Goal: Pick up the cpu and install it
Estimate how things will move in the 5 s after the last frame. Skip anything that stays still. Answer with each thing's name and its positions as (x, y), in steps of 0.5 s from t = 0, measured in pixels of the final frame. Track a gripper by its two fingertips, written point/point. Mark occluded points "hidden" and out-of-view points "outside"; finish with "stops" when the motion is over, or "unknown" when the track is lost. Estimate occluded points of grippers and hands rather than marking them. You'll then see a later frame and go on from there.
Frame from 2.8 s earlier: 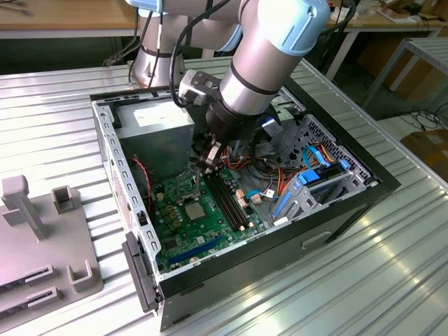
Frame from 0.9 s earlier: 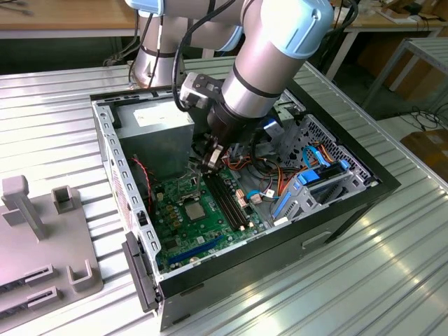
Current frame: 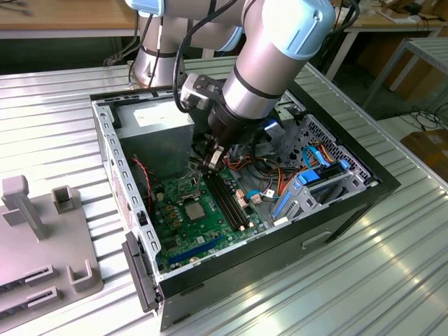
metal CPU socket load plate: (189, 187) (189, 187) (189, 188) (190, 188) (190, 188) (190, 189) (190, 190) (190, 190) (191, 192) (191, 195) (193, 206)
gripper: (203, 169)/(203, 169) (203, 170)/(203, 170) (203, 170)/(203, 170) (204, 171)/(204, 171) (204, 172)/(204, 172) (205, 172)/(205, 173) (205, 173)/(205, 173) (205, 174)/(205, 174) (206, 175)/(206, 175) stops

